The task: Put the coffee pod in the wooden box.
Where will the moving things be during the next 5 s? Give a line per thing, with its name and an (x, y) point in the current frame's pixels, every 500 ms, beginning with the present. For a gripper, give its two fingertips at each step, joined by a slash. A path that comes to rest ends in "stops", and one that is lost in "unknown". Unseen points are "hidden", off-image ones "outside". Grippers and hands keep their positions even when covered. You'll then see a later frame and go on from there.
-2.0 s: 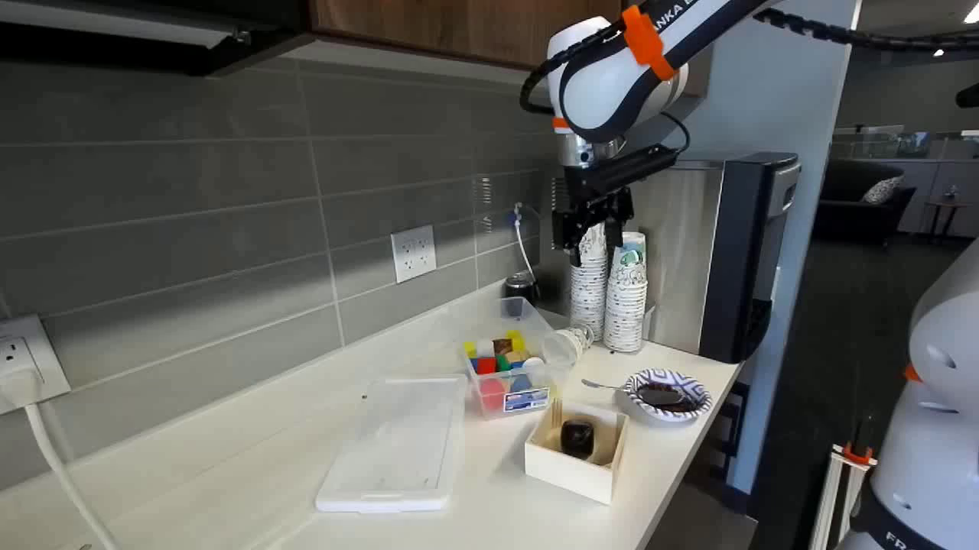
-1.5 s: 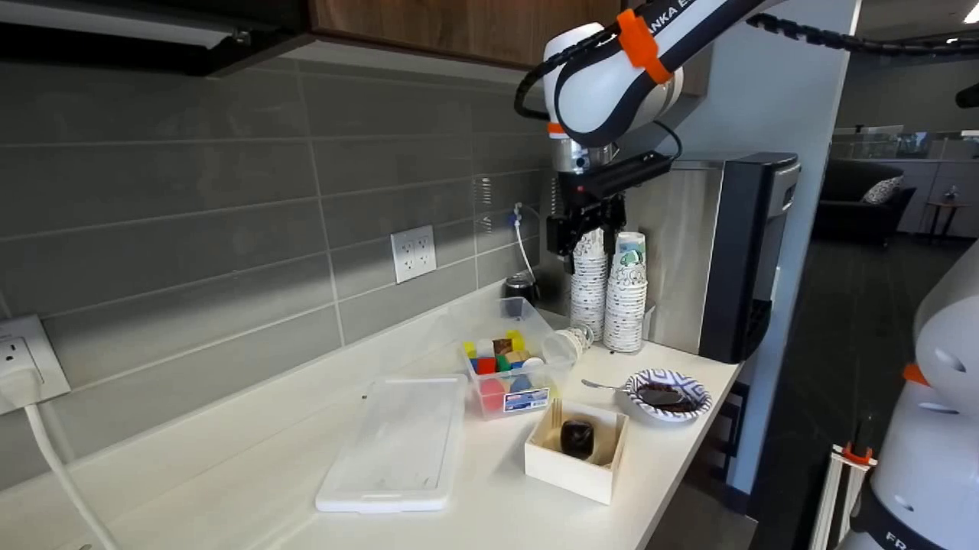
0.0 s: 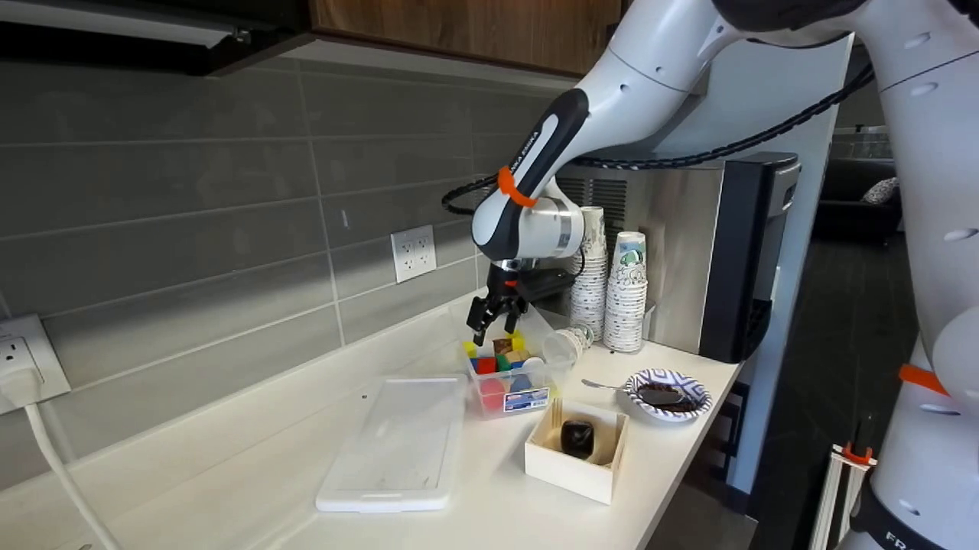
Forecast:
gripper: (509, 332)/(481, 344) (503, 330)/(477, 345) (500, 334)/(474, 350) (502, 331)/(476, 346) (504, 338)/(481, 351) (495, 345)/(487, 349) (493, 345)/(487, 349) (501, 337)/(480, 350) (504, 340)/(478, 355) (502, 337)/(475, 352) (493, 344)/(480, 351)

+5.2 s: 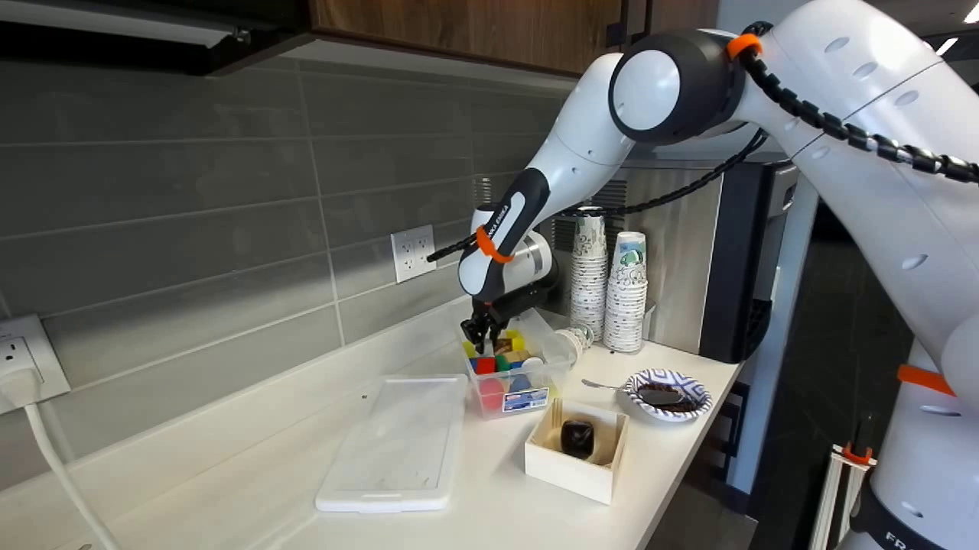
white coffee pod: (485, 350) (485, 342) (491, 330) (512, 319) (547, 320) (578, 336) (601, 366) (622, 396) (614, 419) (606, 441) (591, 443)
gripper: (493, 344)/(481, 351) (494, 340)/(482, 346) (496, 321)/(483, 327) (521, 310)/(508, 316) (554, 307)/(541, 315) (592, 315)/(580, 325) (626, 349)/(618, 360) (624, 376)/(618, 389) (611, 392)/(605, 406) (610, 421)/(605, 436) (595, 426)/(590, 441)

